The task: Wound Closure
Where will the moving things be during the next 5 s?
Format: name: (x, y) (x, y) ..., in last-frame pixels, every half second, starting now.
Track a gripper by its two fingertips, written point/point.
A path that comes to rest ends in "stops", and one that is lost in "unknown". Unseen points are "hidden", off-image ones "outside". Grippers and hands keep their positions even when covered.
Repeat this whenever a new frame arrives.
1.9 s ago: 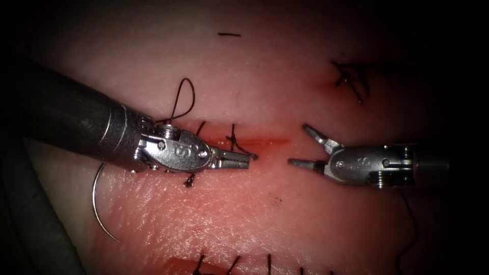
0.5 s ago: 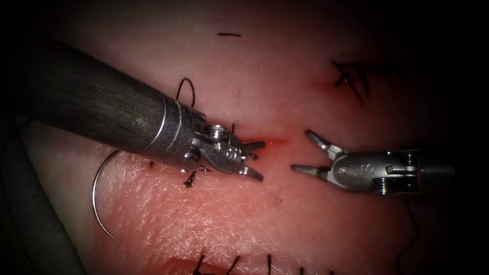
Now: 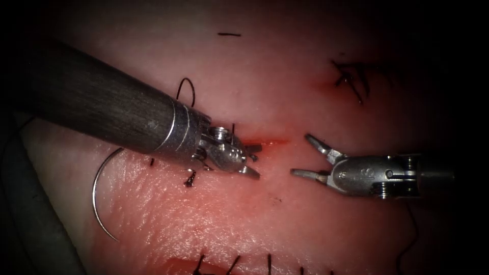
left gripper: (261, 147)/(258, 177) (260, 157)/(259, 167) (253, 161)/(252, 167) (246, 166)/(244, 172) (244, 164)/(241, 171) (250, 142)/(241, 191) (253, 147)/(246, 187) (254, 156)/(250, 176) (250, 163)/(249, 170) (242, 167)/(241, 175) (242, 158)/(240, 165)
right gripper: (306, 135)/(291, 171) (306, 138)/(290, 174) (302, 138)/(288, 175) (280, 132)/(277, 170) (281, 135)/(278, 173) (290, 143)/(284, 182) (291, 143)/(285, 182) (291, 145)/(285, 183) (284, 143)/(278, 181) (269, 136)/(263, 175) (250, 127)/(248, 164)

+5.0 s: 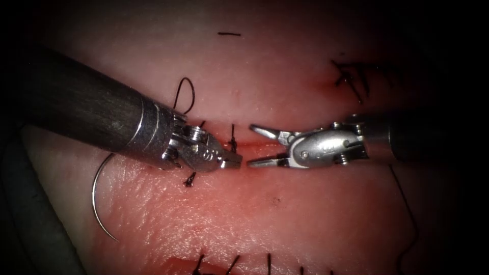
left gripper: (242, 158)/(240, 165) (242, 160)/(241, 167) (241, 163)/(238, 170) (238, 167)/(236, 173) (243, 169)/(240, 176) (243, 167)/(241, 174) (241, 173)/(238, 180) (246, 176)/(243, 183) (242, 177)/(239, 184) (240, 178)/(237, 186) (236, 180)/(232, 188)
right gripper: (250, 127)/(248, 164) (232, 134)/(234, 171) (226, 134)/(229, 169) (215, 134)/(220, 167) (206, 137)/(212, 169) (198, 137)/(205, 170) (193, 138)/(200, 172) (189, 140)/(196, 173) (193, 155)/(195, 163) (203, 145)/(205, 173) (237, 140)/(231, 179)

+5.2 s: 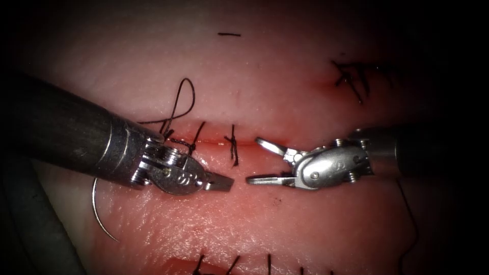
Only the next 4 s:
curved suture needle: (109, 183) (109, 183) (109, 183) (109, 183) (109, 183) (109, 183) (109, 183) (114, 189) (119, 196)
long black suture thread: (122, 119) (122, 119) (122, 119) (122, 119) (122, 119) (122, 119) (122, 119) (127, 126) (132, 135)
left gripper: (233, 181)/(230, 189) (231, 188)/(227, 203) (228, 195)/(224, 217) (210, 200)/(207, 232) (149, 192)/(154, 238) (99, 186)/(117, 237) (73, 178)/(104, 225) (79, 181)/(102, 213) (93, 187)/(103, 201)
right gripper: (257, 140)/(246, 180) (269, 149)/(260, 188) (282, 157)/(273, 196) (292, 158)/(285, 196) (295, 148)/(289, 187) (287, 151)/(281, 190) (280, 159)/(275, 198) (278, 163)/(273, 201) (277, 165)/(272, 204)

